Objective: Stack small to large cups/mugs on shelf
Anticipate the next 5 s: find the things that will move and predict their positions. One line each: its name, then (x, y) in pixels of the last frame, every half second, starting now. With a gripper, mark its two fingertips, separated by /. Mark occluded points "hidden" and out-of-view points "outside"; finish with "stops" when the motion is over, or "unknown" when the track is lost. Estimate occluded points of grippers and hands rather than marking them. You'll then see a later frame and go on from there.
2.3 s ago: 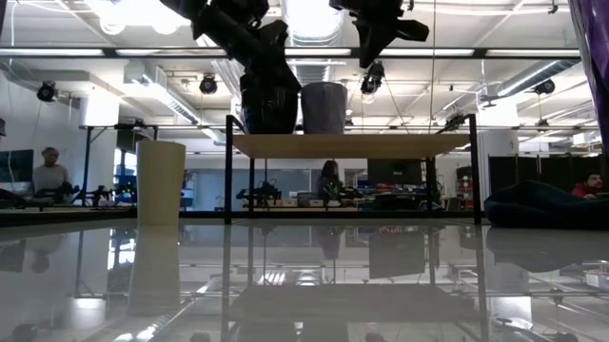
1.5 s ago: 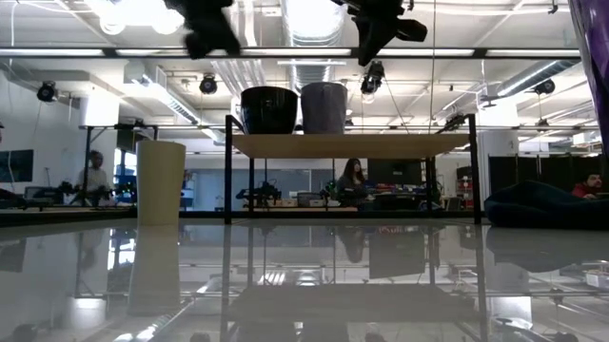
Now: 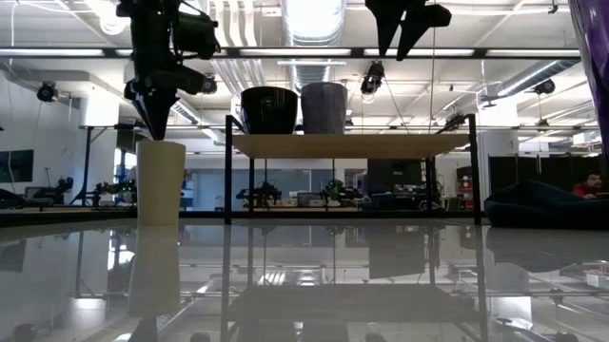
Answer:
tall cream cup: (160, 182) (161, 178) (171, 177) (176, 179) (178, 180) (177, 180) (176, 180) (173, 160) (190, 106) (273, 11) (338, 30)
robot's left gripper: (157, 137)/(159, 137) (160, 150)/(161, 150) (159, 143)/(161, 143) (162, 141)/(164, 140) (172, 134)/(175, 132) (173, 140)/(175, 139) (167, 154)/(169, 153) (168, 156)/(169, 156) (170, 92)/(170, 92) outside (319, 20)/(319, 20)
robot's right gripper: (383, 56)/(397, 61) (383, 55)/(397, 60) (383, 55)/(397, 60) (383, 55)/(397, 60) (383, 55)/(397, 60) (383, 55)/(397, 60) (383, 55)/(397, 60) (383, 55)/(397, 60) (384, 45)/(398, 52) (415, 7)/(431, 16) (466, 26)/(486, 36)

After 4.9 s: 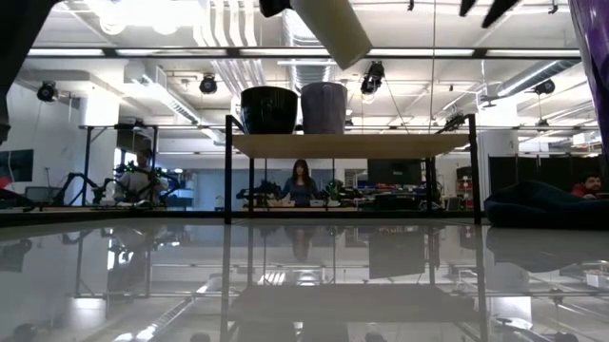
tall cream cup: (331, 24) (364, 53) (368, 28) (375, 35) (382, 63) (374, 81) (366, 99) (360, 118) (362, 140) (367, 156) (375, 168)
robot's left gripper: (313, 16)/(313, 16) (342, 38)/(342, 38) (348, 17)/(348, 17) (349, 24)/(349, 24) (360, 48)/(360, 48) (330, 29)/(330, 29) (309, 59)/(309, 59) (340, 107)/(340, 107) (326, 133)/(326, 133) (345, 125)/(347, 120) (327, 73)/(329, 65)
robot's right gripper: (462, 18)/(481, 28) (442, 34)/(462, 47) (446, 21)/(464, 34) (443, 21)/(459, 33) (437, 19)/(444, 24) (437, 26)/(438, 26) (442, 27)/(442, 27) (457, 36)/(457, 36) (456, 36)/(457, 36) (458, 38)/(458, 38) (463, 34)/(464, 35)

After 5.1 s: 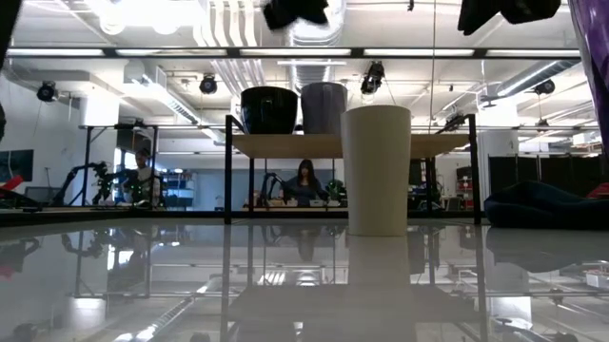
tall cream cup: (377, 170) (377, 170) (377, 170) (388, 136) (406, 81) (396, 71) (383, 75) (382, 86) (380, 96) (377, 99) (375, 100)
robot's left gripper: (320, 34)/(320, 23) (232, 5)/outside (187, 18)/(186, 3) (182, 27)/(181, 13) (181, 27)/(179, 13) (187, 35)/(185, 20) (194, 39)/(194, 25) stops
robot's right gripper: (461, 33)/(463, 35) (416, 80)/(435, 92) (390, 115)/(415, 125) (393, 137)/(407, 141) (415, 70)/(416, 70) (428, 30)/(428, 30) (399, 60)/(399, 60) (398, 72)/(398, 72) (397, 76)/(397, 76) (390, 79)/(392, 79) (385, 77)/(387, 77)

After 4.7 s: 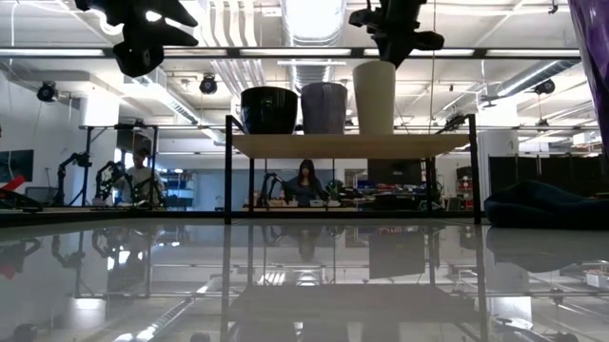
translucent purple tumbler: (601, 81) (601, 81) (601, 81) (601, 81) (601, 80) (599, 79) (517, 64) (450, 55) (442, 74) (428, 88) (421, 90)
robot's left gripper: (194, 43)/(194, 28) (194, 44)/(194, 30) (193, 50)/(193, 37) (195, 54)/(196, 41) (194, 54)/(195, 41) (192, 54)/(192, 41) (192, 55)/(192, 41) (195, 68)/(195, 56) (197, 65)/(197, 52) (198, 60)/(199, 46) (199, 57)/(201, 43)
robot's right gripper: (384, 78)/(386, 79) (386, 75)/(388, 76) outside outside outside outside outside (482, 46)/(483, 46) (469, 55)/(469, 55) (446, 73)/(446, 73) (450, 70)/(450, 70)

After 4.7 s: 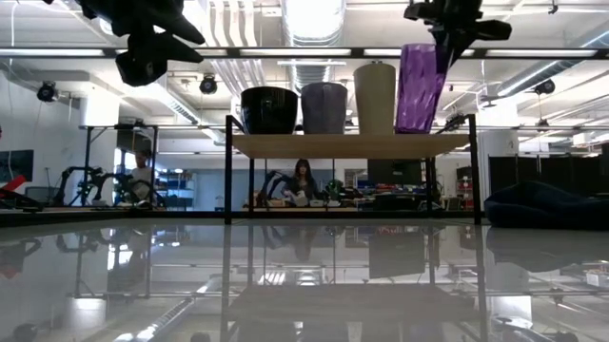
robot's right gripper: (440, 73)/(440, 73) (444, 71)/(444, 71) (445, 71)/(445, 71) (443, 70)/(444, 70) (435, 66)/(442, 68) (433, 66)/(440, 68) (434, 69)/(443, 71) (431, 69)/(440, 71) (430, 68)/(440, 69) stops

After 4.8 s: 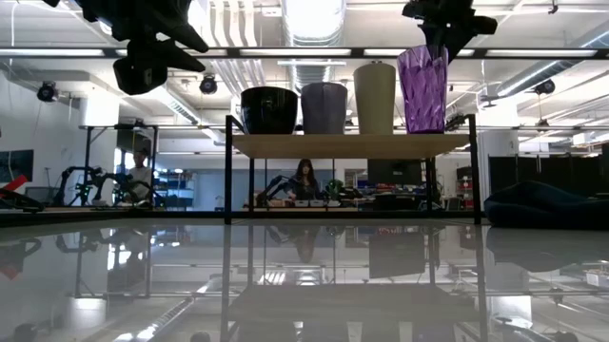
robot's left gripper: (199, 68)/(201, 53) (204, 61)/(205, 46) (219, 27)/(220, 9) outside outside (146, 11)/outside (151, 49)/(142, 35) (151, 61)/(143, 47) (153, 66)/(145, 52) stops
robot's right gripper: (430, 67)/(439, 69) (441, 42)/(451, 46) outside outside outside outside (509, 13)/(501, 30) (502, 61)/(495, 71) (501, 97)/(495, 104) stops

